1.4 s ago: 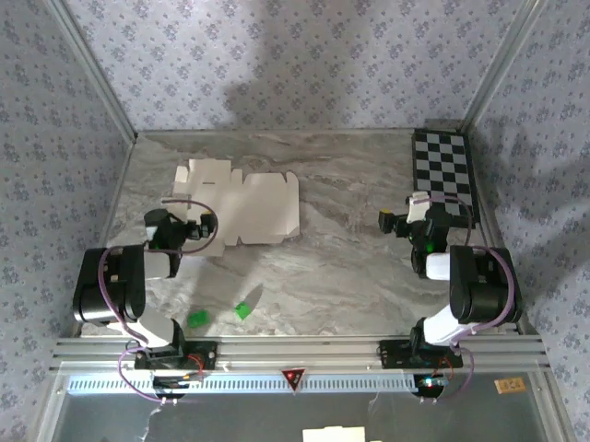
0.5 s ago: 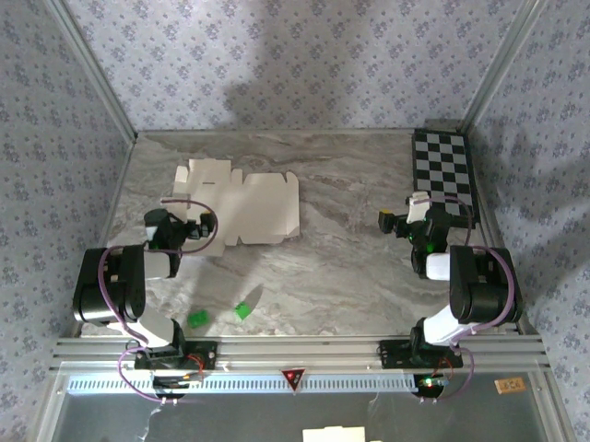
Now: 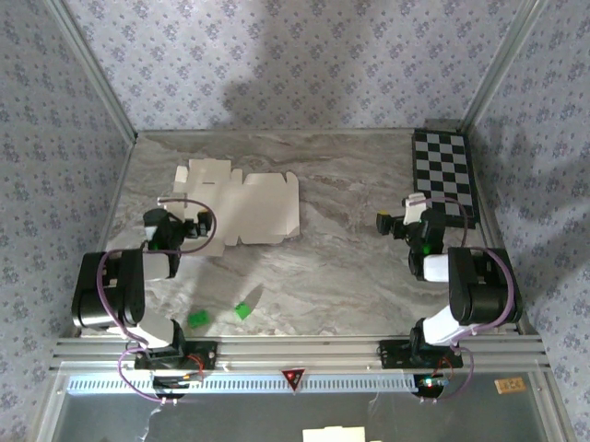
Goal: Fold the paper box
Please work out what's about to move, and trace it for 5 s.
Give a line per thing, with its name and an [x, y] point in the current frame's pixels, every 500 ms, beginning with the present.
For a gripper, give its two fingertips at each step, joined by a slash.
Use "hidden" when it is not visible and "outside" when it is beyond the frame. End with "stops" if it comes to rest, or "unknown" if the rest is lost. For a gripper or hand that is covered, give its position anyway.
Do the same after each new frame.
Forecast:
white paper box blank: [235, 208] [235, 208] [235, 208] [235, 209] [246, 208] [273, 209] [301, 217] [313, 220] [312, 221] [309, 226] [302, 240]
robot's left gripper: [174, 209]/[204, 210] [157, 206]/[186, 197] [194, 222]/[218, 214] [204, 246]/[227, 237] [208, 254]/[230, 245] [228, 235]/[249, 228] [232, 233]/[255, 227] [258, 205]/[279, 201] [278, 216]/[298, 213] [269, 225]/[289, 222] [259, 239]/[279, 236]
robot's right gripper: [383, 211]/[413, 208] [365, 195]/[395, 186] [306, 177]/[327, 172] [264, 193]/[281, 190] [274, 204]/[290, 203] [308, 223]/[326, 223] [314, 261]/[333, 261] [326, 228]/[345, 231] [327, 206]/[343, 212] [319, 224]/[335, 229] [312, 243]/[329, 246]

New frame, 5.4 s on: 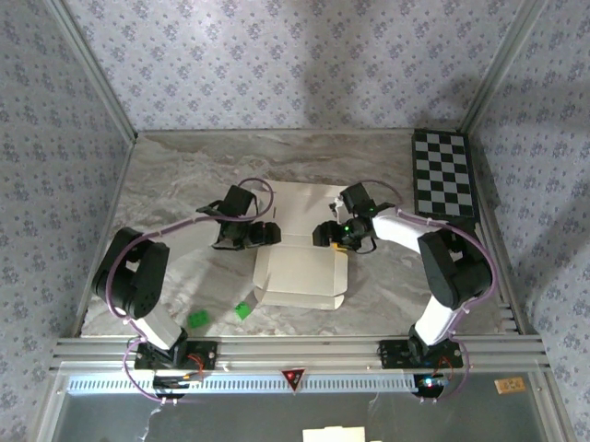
robot's left gripper: [257, 243]/[277, 239] [256, 234]/[276, 231] [255, 236]/[275, 232] [253, 239]/[271, 234] [254, 243]/[272, 237] [252, 241]/[270, 236] [254, 239]/[269, 234] [255, 233]/[270, 228] [252, 234]/[268, 230] [251, 238]/[269, 235] [253, 238]/[270, 235]
robot's right gripper: [315, 243]/[333, 245] [324, 247]/[343, 248] [312, 239]/[329, 241] [304, 244]/[313, 246] [303, 243]/[310, 244] stops

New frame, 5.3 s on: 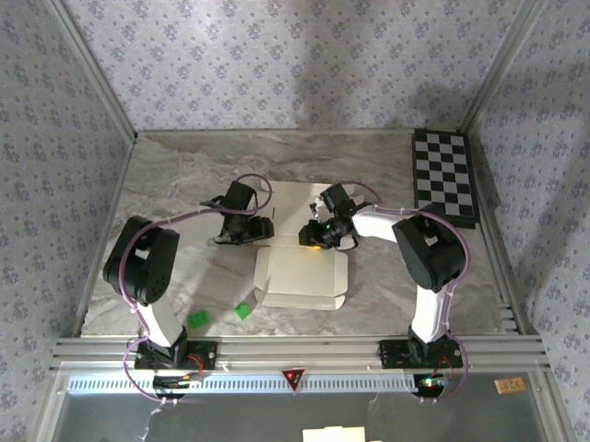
robot's left gripper: [253, 237]/[269, 234] [258, 232]/[273, 227] [269, 237]/[284, 231] [277, 238]/[287, 233] [278, 243]/[282, 241] [277, 244]/[282, 242] [281, 236]/[286, 234] [257, 211]/[270, 205] [247, 196]/[263, 186] [249, 194]/[266, 184] [252, 193]/[267, 183]
robot's right gripper: [300, 244]/[307, 246] [300, 245]/[308, 246] [300, 245]/[307, 246] [301, 247]/[308, 248] [304, 247]/[311, 249] [309, 245]/[316, 247] [316, 235]/[323, 237] [316, 213]/[322, 214] [300, 189]/[305, 192] stops

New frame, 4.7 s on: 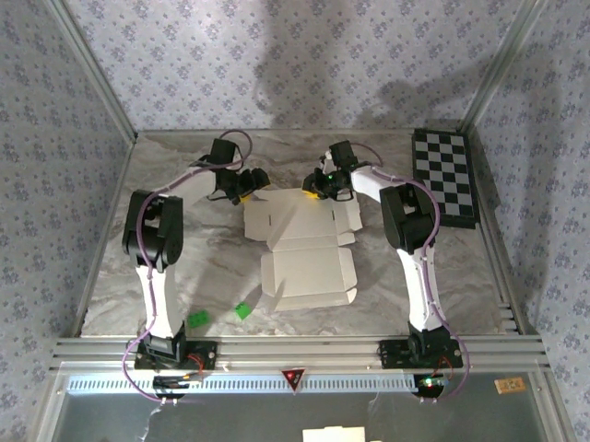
white paper box blank: [305, 244] [304, 243] [304, 243] [300, 242] [297, 242] [296, 242] [297, 240] [300, 233] [303, 227] [310, 226] [311, 237]
robot's left gripper: [249, 196]/[266, 185] [253, 194]/[268, 184] [269, 186]/[279, 179] [276, 193]/[286, 186] [274, 177]/[285, 172] [239, 188]/[253, 183] [243, 201]/[254, 198] [254, 198]/[255, 198] [264, 169]/[264, 169] [276, 168]/[276, 169] [275, 179]/[275, 180]
robot's right gripper: [304, 191]/[307, 193] [304, 190]/[307, 193] [303, 190]/[307, 193] [303, 191]/[307, 193] [306, 190]/[310, 192] [313, 185]/[317, 187] [319, 199]/[323, 200] [320, 199]/[325, 201] [334, 185]/[344, 182] [343, 186]/[357, 170] [340, 205]/[345, 193]

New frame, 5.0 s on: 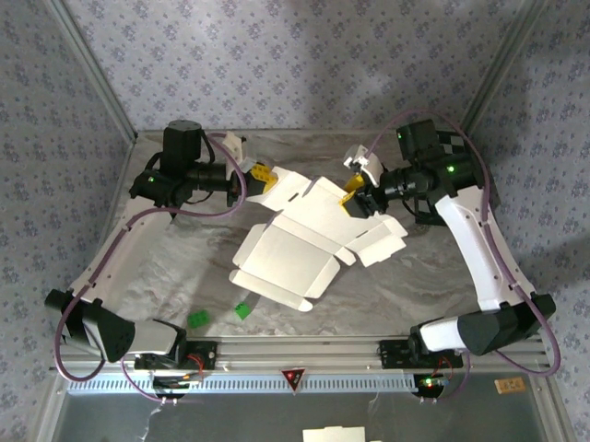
white paper box blank: [311, 237] [313, 226] [315, 216] [315, 214] [312, 232] [313, 240] [312, 243] [306, 247] stops
robot's left gripper: [275, 179]/[275, 180] [275, 180]/[275, 180] [267, 166]/[275, 183] [254, 172]/[268, 184] [258, 207]/[273, 215] [253, 212]/[269, 219] [252, 213]/[268, 220] [253, 216]/[267, 222] [256, 220]/[267, 224] stops
robot's right gripper: [340, 205]/[345, 192] [339, 211]/[341, 207] [342, 205]/[343, 204] [350, 200]/[351, 200] [350, 217]/[350, 218] [347, 219]/[348, 219] [340, 219]/[341, 219] [329, 218]/[330, 217] [325, 218]/[326, 218] [315, 223]/[315, 223] [314, 223]/[315, 223]

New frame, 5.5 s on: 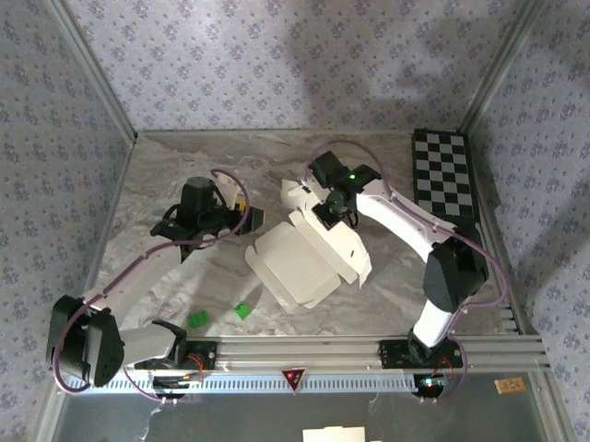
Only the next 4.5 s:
white paper box blank: [313, 250] [312, 244] [311, 243] [309, 244] [308, 246] [307, 254] [307, 257] [299, 258] stops
robot's left gripper: [247, 206]/[263, 212] [261, 187]/[275, 199] [277, 174]/[283, 181] [284, 185]/[285, 185] [286, 193]/[286, 193] [281, 210]/[282, 210] [278, 217]/[279, 217] stops
robot's right gripper: [327, 216]/[328, 216] [333, 210]/[333, 209] [330, 210]/[331, 210] [332, 208]/[333, 208] [331, 208]/[331, 208] [323, 216]/[324, 216] [319, 219]/[320, 219] [308, 217]/[322, 206] [296, 186]/[314, 182] [295, 196]/[311, 192]

